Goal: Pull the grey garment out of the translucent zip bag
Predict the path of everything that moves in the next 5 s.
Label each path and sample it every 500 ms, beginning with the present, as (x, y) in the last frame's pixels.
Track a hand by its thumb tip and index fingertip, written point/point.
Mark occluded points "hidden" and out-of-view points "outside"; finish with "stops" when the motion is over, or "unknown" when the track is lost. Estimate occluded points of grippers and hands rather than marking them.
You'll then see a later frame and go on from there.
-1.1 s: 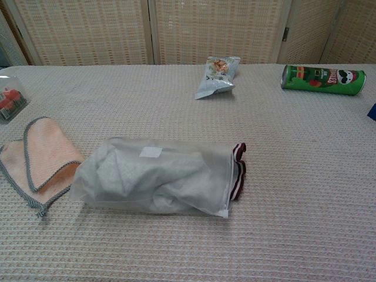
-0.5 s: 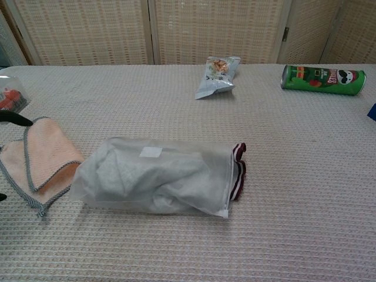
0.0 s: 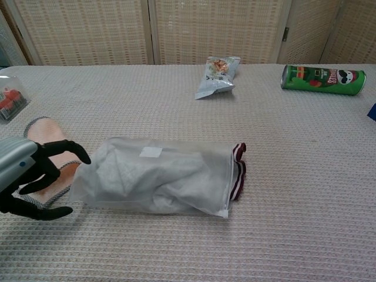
translucent zip bag: (156, 176) (155, 177) (151, 178) (151, 177) (155, 177) (155, 176) (153, 175) (153, 175) (152, 174) (149, 173) (131, 165)
grey garment: (161, 177) (161, 177) (157, 178) (157, 177) (161, 177) (162, 176) (160, 175) (160, 175) (159, 174) (163, 173) (197, 169)
left robot hand: (72, 210)/(90, 163) (78, 202)/(91, 171) (72, 196)/(78, 184) (75, 197)/(78, 189) (79, 198)/(82, 190) (78, 195)/(81, 186) (76, 192)/(79, 184) (75, 190)/(79, 181) (75, 188)/(79, 179) (72, 186)/(75, 177) (53, 176)/(56, 167)
right robot hand: outside outside outside outside (329, 162)/(310, 133) (278, 158)/(271, 148) (255, 158)/(249, 149) (237, 162)/(232, 152) (224, 169)/(220, 158) (232, 164)/(230, 154) (276, 147)/(275, 137)

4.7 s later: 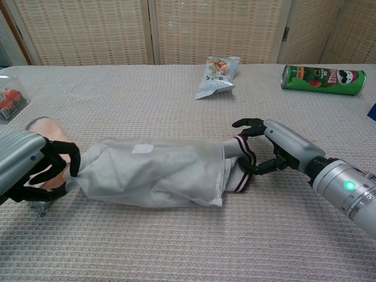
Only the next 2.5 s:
translucent zip bag: (148, 173) (120, 161) (93, 152) (84, 152) stops
grey garment: (166, 173) (218, 166) (266, 160) (290, 158) (298, 159) (298, 160)
left robot hand: (70, 185)/(73, 176) (42, 169)/(45, 161) (13, 155)/(16, 147) (4, 156)/(8, 147) (1, 164)/(8, 146) outside
right robot hand: (239, 160)/(237, 150) (301, 139)/(300, 128) (350, 121)/(350, 110) outside outside outside

